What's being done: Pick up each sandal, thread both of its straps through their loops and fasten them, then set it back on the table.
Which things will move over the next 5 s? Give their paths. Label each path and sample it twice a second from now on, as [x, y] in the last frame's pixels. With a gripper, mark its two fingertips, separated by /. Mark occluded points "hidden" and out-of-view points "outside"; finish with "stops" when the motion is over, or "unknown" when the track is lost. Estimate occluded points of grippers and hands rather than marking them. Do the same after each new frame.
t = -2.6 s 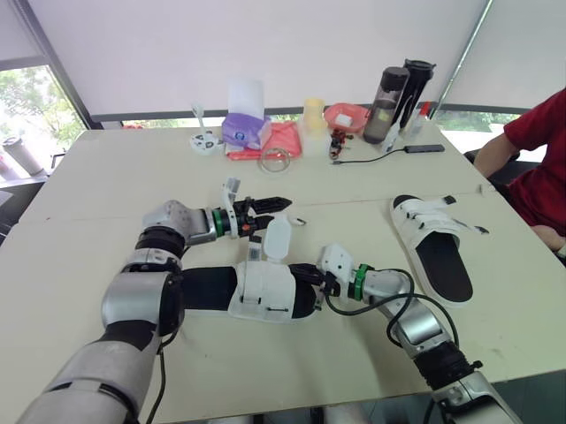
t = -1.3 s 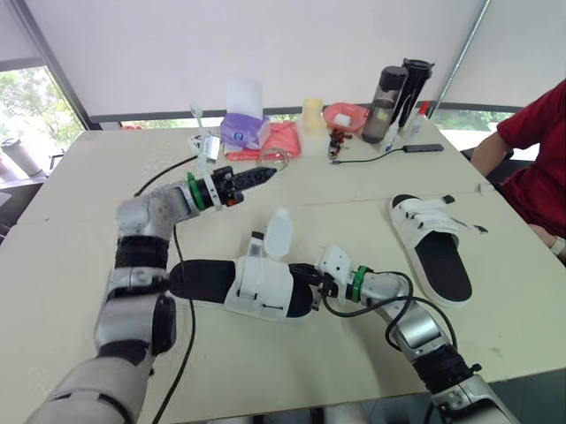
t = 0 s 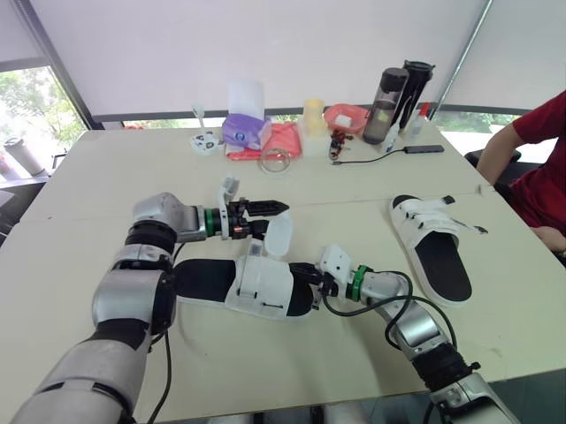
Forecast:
left gripper: [289, 207]/[275, 223] [292, 205]/[283, 216] [295, 204]/[291, 209] [297, 222]/[296, 225] [293, 241]/[292, 250] [277, 245]/[273, 267] [245, 234]/[255, 268] [239, 260]/[256, 296] [246, 308]/[259, 344] [268, 319]/[276, 355] [284, 325]/[287, 335]

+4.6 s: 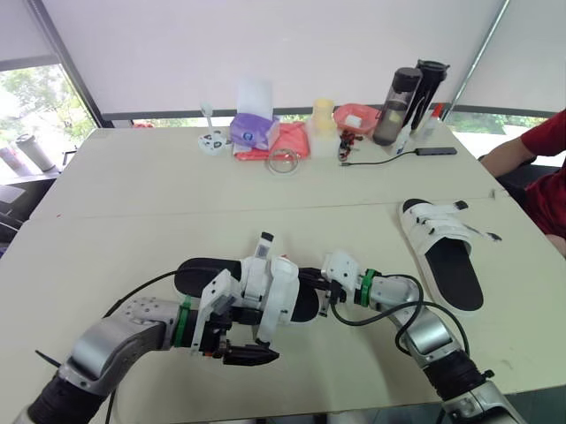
left gripper: [273, 319]/[279, 355] [287, 326]/[289, 329] [301, 250]/[299, 253] [294, 271]/[293, 274] [295, 276]/[293, 278] [295, 280]/[294, 283] [293, 285]/[291, 287] [291, 283]/[290, 286] [289, 289]/[288, 292] [286, 299]/[285, 302] [285, 306]/[284, 308]

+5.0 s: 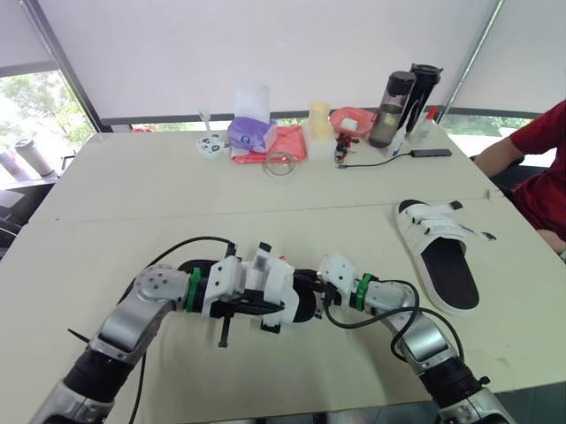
left gripper: [285, 306]/[284, 308] [280, 323]/[278, 326] [281, 311]/[280, 314] [276, 336]/[274, 340] [281, 327]/[279, 331] [277, 321]/[276, 335] [269, 319]/[270, 346] [262, 317]/[264, 356] [269, 325]/[272, 353] [269, 351]/[269, 356] [264, 375]/[263, 379]

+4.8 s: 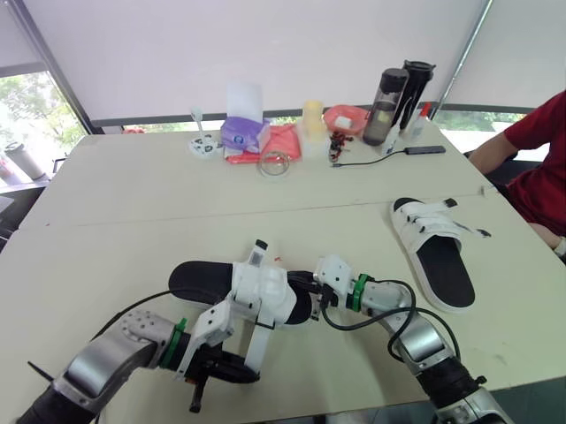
white sandal with black footbed: [241, 292] [240, 292] [240, 284] stops
left gripper: [260, 375]/[258, 379] [271, 375]/[270, 378] [284, 325]/[281, 330] [297, 281]/[295, 284] [288, 264]/[292, 280] [279, 246]/[289, 275] [281, 256]/[285, 272] [286, 264]/[285, 269] [289, 243]/[289, 248] [286, 247]/[285, 251] [274, 236]/[277, 242]

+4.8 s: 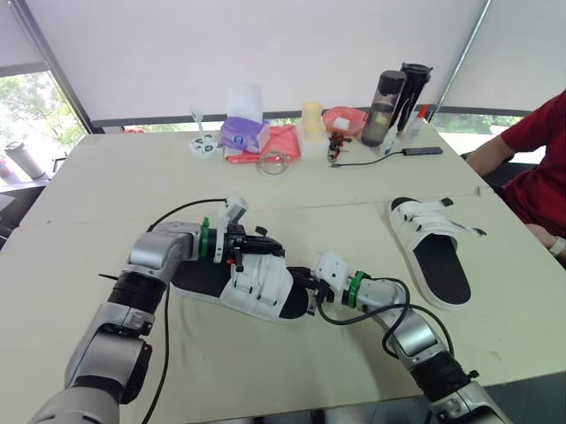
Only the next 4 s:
white sandal with black footbed: [240, 284] [238, 285] [237, 286] [242, 286] [245, 286] [247, 285] [244, 276] [236, 253] [228, 230]
left gripper: [284, 247]/[283, 252] [260, 220]/[267, 228] [238, 208]/[250, 219] [228, 251]/[236, 264] [248, 268]/[249, 275] [268, 280]/[264, 283] [273, 270]/[270, 272] [258, 233]/[257, 236] [243, 196]/[245, 201]
right gripper: [285, 269]/[287, 275] [283, 269]/[285, 275] [282, 268]/[284, 273] [294, 264]/[295, 270] [326, 271]/[326, 275] [346, 279]/[346, 283] [346, 280]/[346, 283] [341, 264]/[341, 267] [337, 248]/[337, 251]

